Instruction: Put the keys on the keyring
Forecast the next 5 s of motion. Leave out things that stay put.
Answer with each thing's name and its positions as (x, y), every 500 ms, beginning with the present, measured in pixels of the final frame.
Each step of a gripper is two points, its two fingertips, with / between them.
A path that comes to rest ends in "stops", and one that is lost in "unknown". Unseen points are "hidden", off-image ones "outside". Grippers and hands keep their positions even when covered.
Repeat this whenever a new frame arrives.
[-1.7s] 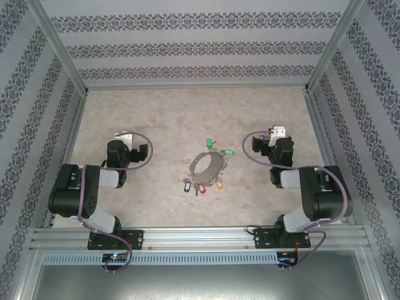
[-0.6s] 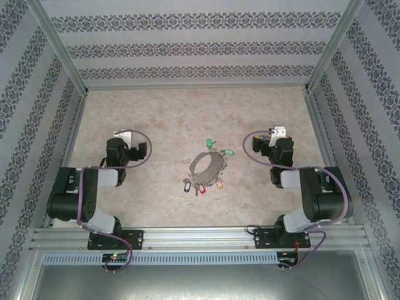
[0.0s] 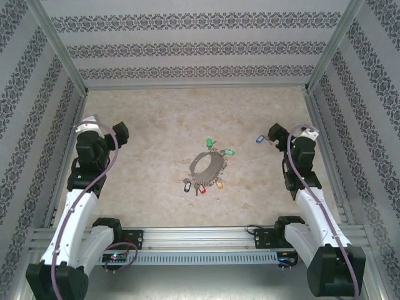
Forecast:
robot's left gripper: (97, 132)/(120, 124) (143, 149)/(162, 145) (160, 156)/(179, 157) (145, 157)/(167, 157) (145, 158)/(166, 158) (146, 156)/(167, 157) (146, 154)/(168, 156) (148, 156)/(169, 158) (150, 158)/(171, 160) stops
robot's right gripper: (277, 125)/(294, 137) (228, 162)/(239, 168) (223, 173)/(231, 174) (222, 183)/(229, 178) (219, 173)/(224, 168) (219, 172)/(222, 169) (221, 170)/(224, 168) (227, 175)/(229, 177) (223, 169)/(224, 172) (225, 169)/(227, 173) (225, 173)/(226, 177)

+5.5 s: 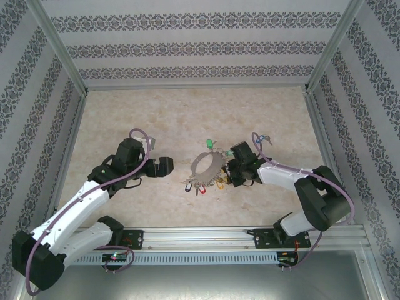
robot's left gripper: (152, 162)/(172, 163) (151, 164)/(171, 165) (152, 166)/(171, 167) (152, 167)/(172, 169) (153, 168)/(172, 169) (154, 167)/(174, 169) (154, 168)/(174, 169) (155, 167)/(175, 168) (156, 167)/(175, 168) (158, 169)/(177, 171) (159, 170)/(178, 172)
robot's right gripper: (223, 172)/(225, 177) (221, 167)/(223, 173) (221, 167)/(223, 173) (222, 169)/(225, 175) (221, 168)/(224, 173) (221, 169)/(223, 174) (221, 168)/(224, 173) (220, 164)/(223, 168) (218, 165)/(221, 166) (219, 175)/(223, 175) (216, 172)/(221, 172)

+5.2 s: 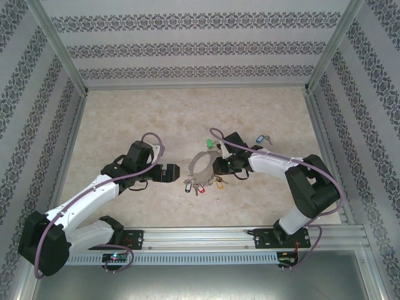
robot's left gripper: (159, 170)/(178, 172) (160, 171)/(179, 173) (160, 171)/(179, 173) (161, 171)/(179, 173) (166, 164)/(183, 171) (181, 153)/(194, 172) (190, 154)/(198, 174) (195, 154)/(200, 170) (196, 157)/(200, 172) (196, 161)/(197, 166) (196, 162)/(197, 165)
robot's right gripper: (215, 170)/(219, 170) (217, 170)/(219, 170) (218, 170)/(220, 169) (218, 171)/(218, 171) (215, 164)/(215, 164) (213, 157)/(213, 157) (209, 159)/(209, 159) (209, 159)/(209, 159) (209, 158)/(209, 158) stops

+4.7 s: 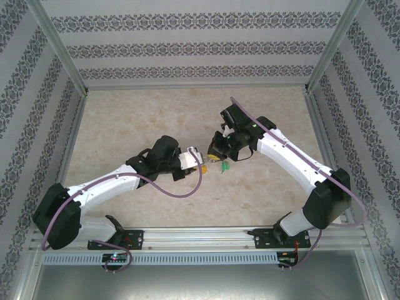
metal key organizer ring with tagged keys: (206, 164) (208, 161) (209, 158) (209, 154) stops
robot's left gripper: (196, 162)/(197, 166) (196, 163)/(197, 165) (196, 160)/(197, 163) (197, 154)/(198, 157) (195, 154)/(196, 156) (197, 157)/(198, 159) stops
robot's right gripper: (209, 156)/(210, 156) (210, 155)/(211, 155) (212, 146)/(216, 148) (217, 153)/(220, 151) (207, 172)/(207, 166) (203, 158)/(203, 154) (206, 153)/(207, 149) (206, 152)/(207, 147) (205, 151)/(206, 148) stops

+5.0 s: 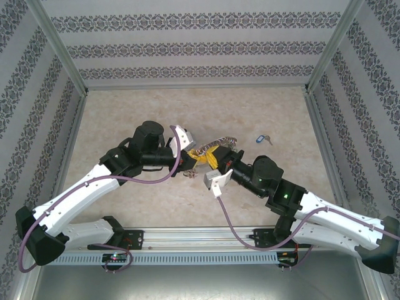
robot's right gripper: (207, 153)/(208, 150) (206, 152)/(207, 149) (207, 151)/(208, 148) (205, 150)/(206, 148) (208, 149)/(208, 147) (209, 148)/(209, 148) (210, 153)/(212, 149) (213, 158)/(215, 154) (206, 161)/(208, 154) (207, 157)/(209, 149) (209, 155)/(211, 146)

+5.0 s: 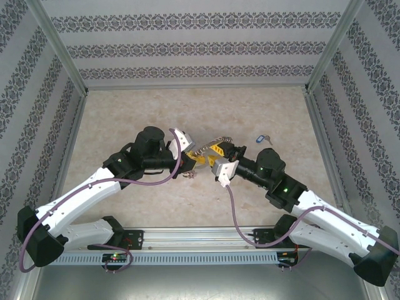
metal key organizer ring with tagged keys: (209, 154) (209, 156) (208, 157) (208, 159) (208, 163) (208, 168) (208, 171) stops
robot's left gripper: (198, 159)/(199, 160) (198, 160)/(200, 162) (198, 160)/(200, 162) (199, 162)/(200, 163) (198, 165)/(199, 167) (197, 170)/(197, 173) stops
robot's right gripper: (208, 155)/(211, 147) (209, 149)/(211, 141) (211, 146)/(214, 138) (209, 147)/(211, 139) (217, 155)/(219, 148) (213, 166)/(215, 154) (210, 155)/(219, 148) (208, 171)/(221, 166) (207, 169)/(220, 163) (208, 169)/(221, 164) (219, 166)/(231, 162)

